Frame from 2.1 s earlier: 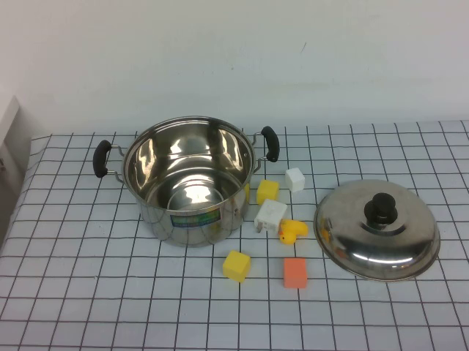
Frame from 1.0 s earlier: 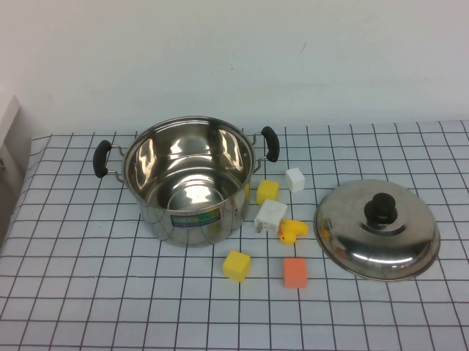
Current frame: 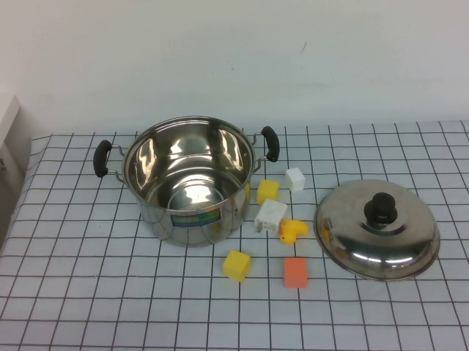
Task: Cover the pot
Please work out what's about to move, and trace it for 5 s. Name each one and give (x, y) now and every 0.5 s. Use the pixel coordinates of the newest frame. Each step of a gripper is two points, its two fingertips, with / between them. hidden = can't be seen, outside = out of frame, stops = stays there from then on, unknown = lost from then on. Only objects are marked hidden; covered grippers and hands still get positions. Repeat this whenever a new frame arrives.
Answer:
steel pot lid with black knob: (377, 230) (377, 230) (377, 230) (377, 230) (378, 230) (379, 230) (380, 230) (399, 172) (392, 125) (279, 122) (197, 135)
robot's right gripper: outside outside (417, 137)/(465, 126) (377, 176)/(415, 170) (366, 191)/(401, 189) (372, 200)/(407, 200) (375, 209)/(396, 208) (392, 143)/(417, 138) (409, 83)/(436, 77) (252, 86)/(271, 76) (181, 108)/(198, 98)

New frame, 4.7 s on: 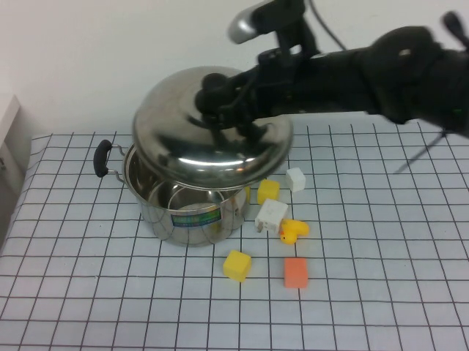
steel pot lid with black knob: (213, 128) (187, 140) (195, 154) (193, 152) (192, 151) (191, 150) (192, 156) (193, 158) (193, 154) (193, 162) (193, 164)
robot's right gripper: (206, 95)/(224, 84) (181, 117)/(197, 107) (187, 132)/(202, 122) (186, 132)/(201, 122) (183, 134)/(199, 124) (183, 130)/(198, 120) (183, 139)/(198, 128) (183, 138)/(198, 127) (181, 132)/(197, 121) (185, 123)/(201, 113) (182, 129)/(198, 118)

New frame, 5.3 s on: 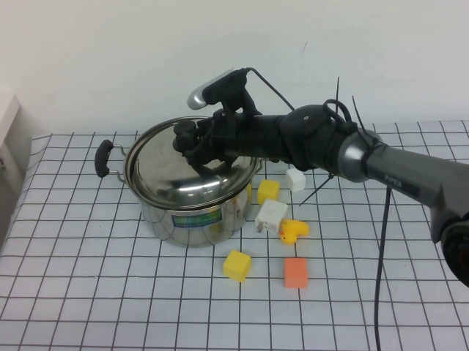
steel pot lid with black knob: (193, 164) (193, 163) (193, 162) (194, 159) (193, 149) (192, 146) (190, 149) (188, 148) (186, 144) (187, 146) (190, 150)
robot's right gripper: (180, 143)/(199, 131) (181, 141)/(200, 129) (179, 138)/(199, 126) (180, 135)/(195, 125) (178, 121)/(193, 109) (177, 119)/(193, 107) (176, 130)/(191, 119) (176, 129)/(191, 117) (171, 121)/(186, 109) (170, 117)/(184, 103) (177, 122)/(191, 108)

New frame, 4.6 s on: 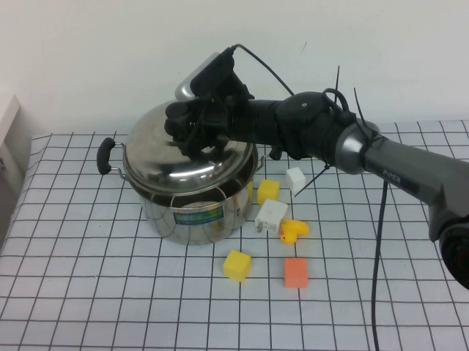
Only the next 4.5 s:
steel pot lid with black knob: (188, 146) (190, 151) (193, 156) stops
robot's right gripper: (172, 123)/(187, 109) (177, 122)/(191, 108) (176, 132)/(190, 119) (176, 132)/(190, 119) (173, 142)/(196, 124) (148, 70)/(163, 56) (163, 27)/(163, 27) (314, 75)/(314, 75) (461, 140)/(461, 140) outside

